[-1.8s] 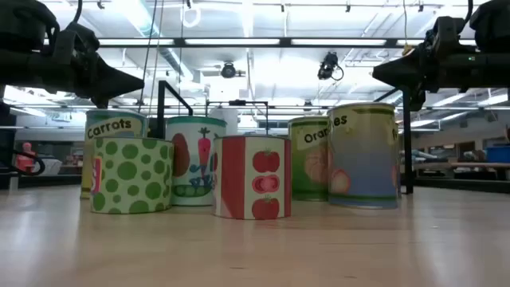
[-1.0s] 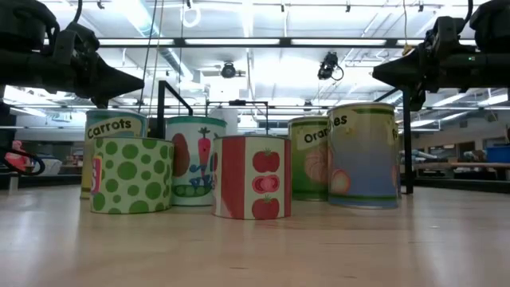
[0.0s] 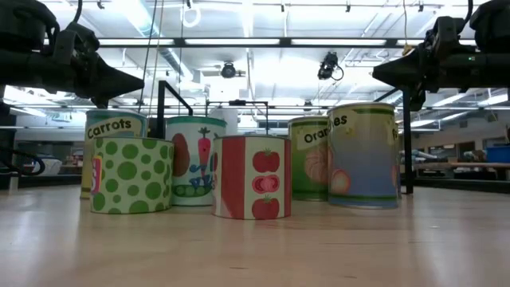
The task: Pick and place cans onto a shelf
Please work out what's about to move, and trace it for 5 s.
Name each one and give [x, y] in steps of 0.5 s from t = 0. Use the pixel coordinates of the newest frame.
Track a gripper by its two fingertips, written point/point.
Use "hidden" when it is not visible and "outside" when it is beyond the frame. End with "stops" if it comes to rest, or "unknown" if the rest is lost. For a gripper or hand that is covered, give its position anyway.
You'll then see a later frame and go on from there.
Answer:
robot's left gripper: [145, 88]/[144, 86] [145, 88]/[144, 86] [146, 68]/[145, 65] [141, 38]/[139, 34] [113, 11]/[108, 5] [117, 21]/outside [125, 27]/[104, 2] [145, 47]/[129, 23] [139, 52]/[129, 34] [137, 60]/[128, 48] [92, 115]/[81, 113]
robot's right gripper: [372, 71]/[371, 76] [372, 71]/[371, 76] [372, 71]/[371, 76] [372, 71]/[371, 76] [372, 71]/[371, 76] [372, 68]/[372, 73] [390, 15]/[386, 21] outside outside/[363, 5] outside/[361, 12] outside/[361, 11]

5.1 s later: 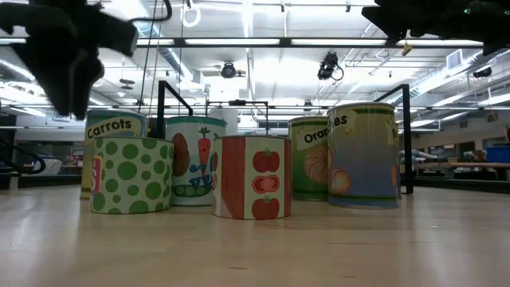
yellow carrots can: [115, 155] [115, 155] [133, 145] [214, 90] [242, 97] [226, 128] hidden hidden hidden hidden hidden
robot's left gripper: [80, 124]/[65, 121] [113, 140]/[101, 137] [131, 145]/[125, 139] [217, 78]/[223, 62] [242, 92]/[244, 87] [226, 125]/[226, 120] [224, 134]/[223, 130] [222, 132]/[219, 132] [232, 118]/[229, 119] [229, 124]/[228, 122] [225, 128]/[224, 127]

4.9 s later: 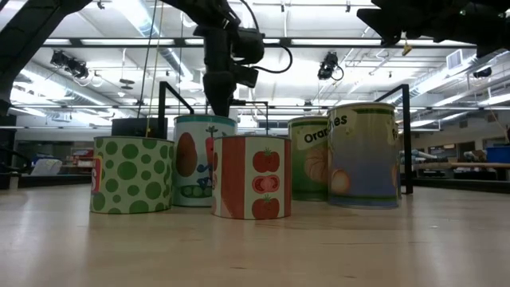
robot's left gripper: [225, 128]/[224, 127] [220, 128]/[224, 128] [216, 128]/[226, 127] [220, 124]/[228, 123] stops

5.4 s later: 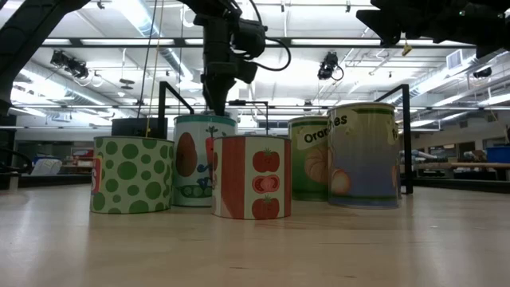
robot's left gripper: [217, 122]/[221, 119] [219, 121]/[222, 120] [218, 120]/[219, 120] [220, 117]/[219, 120] [218, 114]/[217, 121] [218, 113]/[217, 120] [222, 106]/[219, 113] [231, 87]/[232, 89] [229, 83]/[240, 82] [240, 77]/[244, 63] [264, 57]/[264, 37]

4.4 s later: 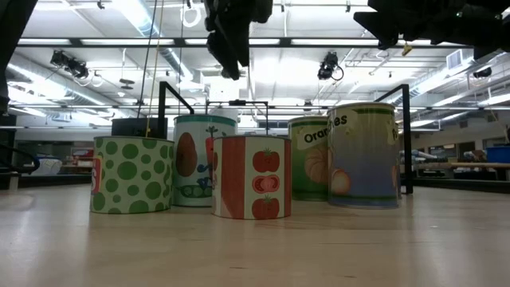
robot's left gripper: [237, 80]/[247, 67] [259, 61]/[257, 42] [270, 64]/[274, 43] [272, 69]/[274, 47] [260, 69]/[258, 39] [232, 67]/[224, 29] [240, 91]/[242, 76] [274, 119]/[280, 107] [293, 145]/[300, 136] [303, 152]/[314, 145] [304, 153]/[314, 147]

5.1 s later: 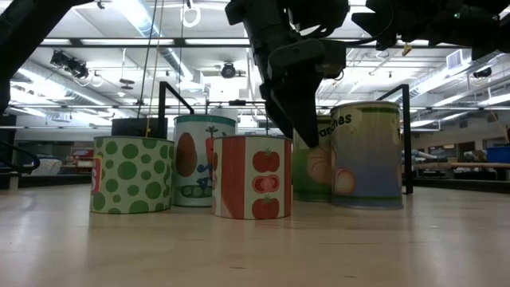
green oranges can: [323, 159] [306, 141] [289, 124] [272, 107] [255, 111] [242, 117] [232, 124] [222, 132] stops
robot's left gripper: [304, 153]/[314, 148] [298, 140]/[306, 133] [278, 98]/[281, 87] [261, 105]/[264, 99] [248, 107]/[249, 100] [217, 113]/[218, 107] [218, 119]/[221, 114] [213, 131]/[218, 126] stops

